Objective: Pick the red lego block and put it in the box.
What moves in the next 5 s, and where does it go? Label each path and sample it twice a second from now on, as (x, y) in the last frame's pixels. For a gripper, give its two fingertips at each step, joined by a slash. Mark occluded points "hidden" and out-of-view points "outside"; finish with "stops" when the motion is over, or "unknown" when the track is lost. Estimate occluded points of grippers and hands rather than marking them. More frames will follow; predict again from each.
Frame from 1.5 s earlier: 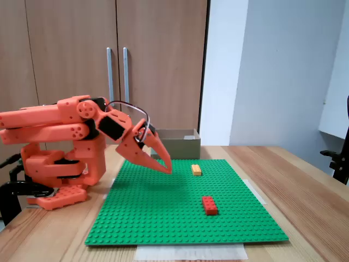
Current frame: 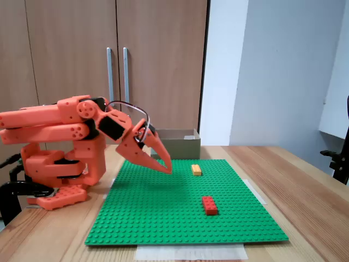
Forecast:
gripper: (167, 181)/(167, 181) (167, 181)/(167, 181) (167, 181)/(167, 181) (167, 181)/(167, 181) (167, 182)/(167, 182) (165, 182)/(165, 182) (166, 170)/(166, 170) (169, 165)/(169, 165) (168, 171)/(188, 165) (177, 173)/(201, 170) (177, 175)/(207, 174)

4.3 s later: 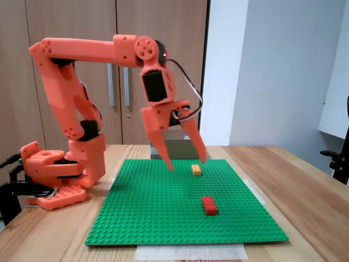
red lego block: (209, 205) (209, 205) (209, 205) (209, 205) (209, 205) (209, 205) (209, 205) (209, 205) (209, 205) (209, 206) (209, 190)
gripper: (175, 172)/(200, 167) (177, 174)/(204, 172) (182, 180)/(210, 180) (191, 194)/(218, 194) (194, 202)/(221, 203) (198, 206)/(222, 206) (199, 207)/(218, 207) (202, 209)/(215, 208) (203, 207)/(214, 207) (204, 208)/(212, 208) (204, 208)/(211, 208)

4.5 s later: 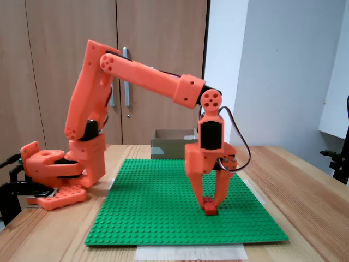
red lego block: (209, 206) (209, 190) (209, 175) (209, 159) (203, 132) (189, 110) (183, 106) (177, 110) (171, 117) (173, 130) (179, 138)
gripper: (204, 208)/(212, 208) (204, 208)/(211, 208) (201, 190)/(208, 190) (206, 165)/(213, 163) (201, 138)/(207, 135) (187, 114)/(191, 111) (179, 109)/(183, 106) (174, 111)/(177, 108) (168, 120)/(171, 118) (169, 133)/(172, 132) (174, 143)/(177, 141)

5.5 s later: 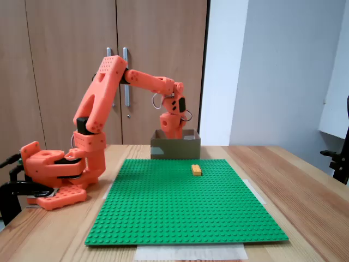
gripper: (174, 150)/(177, 148) (172, 151)/(174, 149) (171, 151)/(177, 147) (174, 142)/(179, 138) (175, 130)/(178, 127) (180, 111)/(180, 111) (190, 100)/(190, 100) (194, 107)/(194, 107) (184, 132)/(184, 132) (175, 160)/(175, 160) (170, 175)/(170, 175)

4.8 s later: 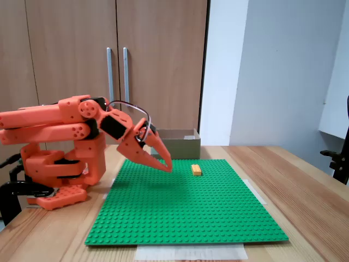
gripper: (171, 172)/(171, 172) (168, 179)/(168, 179) stops

